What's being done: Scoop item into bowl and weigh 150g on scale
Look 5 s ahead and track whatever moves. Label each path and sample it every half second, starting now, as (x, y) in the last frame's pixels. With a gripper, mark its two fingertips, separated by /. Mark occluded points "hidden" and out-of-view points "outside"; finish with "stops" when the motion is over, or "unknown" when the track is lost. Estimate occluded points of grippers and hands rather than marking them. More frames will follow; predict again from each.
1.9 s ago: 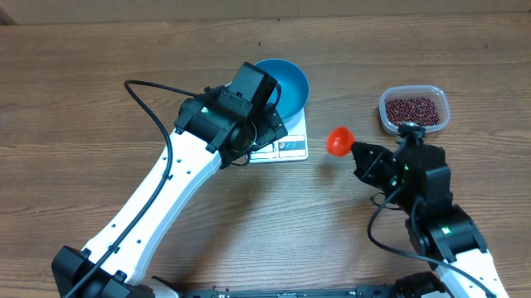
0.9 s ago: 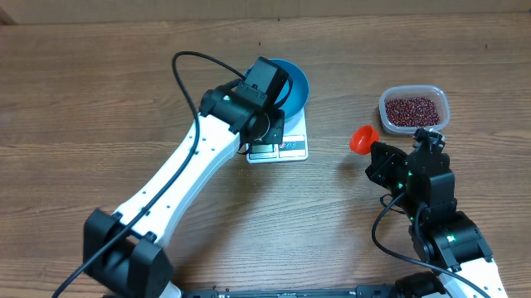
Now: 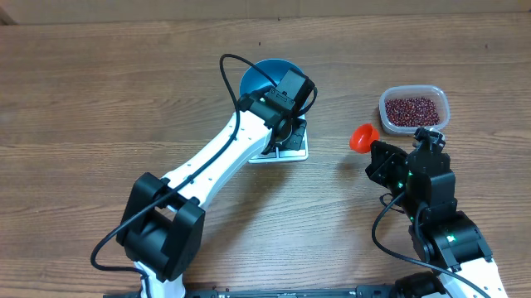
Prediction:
robot's left gripper: (284, 136)/(285, 136) (284, 142)/(284, 142) (283, 141)/(284, 141) (283, 142)/(283, 142) (284, 141)/(284, 141) (289, 138)/(289, 138) (283, 139)/(283, 139) (278, 139)/(278, 139) (284, 143)/(284, 143) (282, 147)/(282, 147) (284, 143)/(284, 143)

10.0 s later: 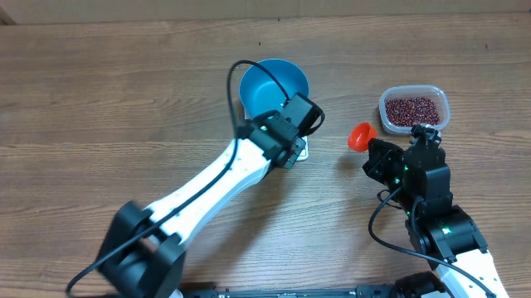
robot's left gripper: (274, 138)/(278, 140) (233, 134)/(277, 146) (228, 137)/(273, 147) (228, 137)/(273, 147) (230, 128)/(274, 140) (230, 126)/(274, 141) (230, 126)/(274, 141) (235, 127)/(278, 146) (224, 127)/(270, 146) (224, 132)/(269, 151) (224, 132)/(269, 151)

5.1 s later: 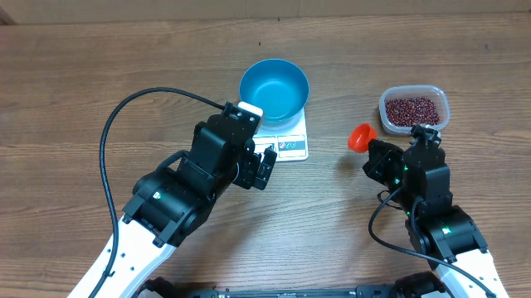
red measuring scoop: (363, 140) (372, 142) (394, 127) hidden (440, 102) (434, 108) (427, 112) (423, 113) (422, 113) (418, 113) (416, 113)
robot's right gripper: (373, 145)/(373, 145) (380, 149)/(380, 149) (405, 127)/(405, 127) (441, 99)/(441, 99) (450, 86)/(450, 86) (430, 101)/(430, 101) (426, 104)/(426, 104) (420, 106)/(420, 106) (426, 107)/(426, 107) (418, 107)/(418, 107) (417, 107)/(417, 107)

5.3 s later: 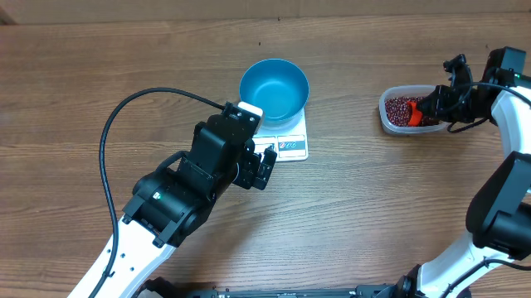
red measuring scoop: (415, 113) (412, 113) (412, 113) (413, 113) (414, 113) (417, 114) (419, 111) (419, 106) (419, 102) (416, 99) (402, 98)
robot's right gripper: (419, 108)/(419, 108) (416, 108)/(416, 108) (423, 110)/(423, 110) (427, 113)/(427, 113) (425, 114)/(425, 114) (433, 116)/(433, 116) (441, 113)/(441, 113) (441, 109)/(441, 109) (441, 105)/(441, 105) (441, 103)/(441, 103) (424, 101)/(424, 101)

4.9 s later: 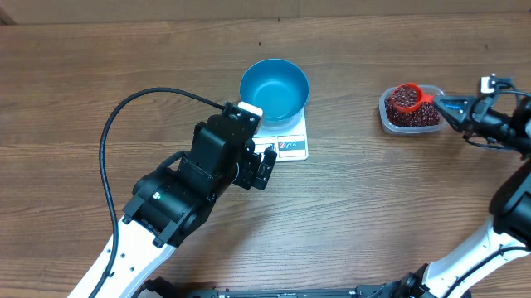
red measuring scoop: (410, 98) (370, 101) (338, 105) (327, 104) (325, 98) (308, 94) (292, 93) (282, 85) (283, 81) (280, 71) (276, 73)
robot's right gripper: (433, 102)/(433, 102) (392, 100)/(392, 100) (359, 103)/(359, 103) (349, 102)/(349, 102) (349, 95)/(349, 95) (331, 91)/(331, 91) (313, 87)/(313, 87) (301, 81)/(301, 81) (301, 80)/(301, 80) (300, 75)/(300, 75) (300, 76)/(300, 76)

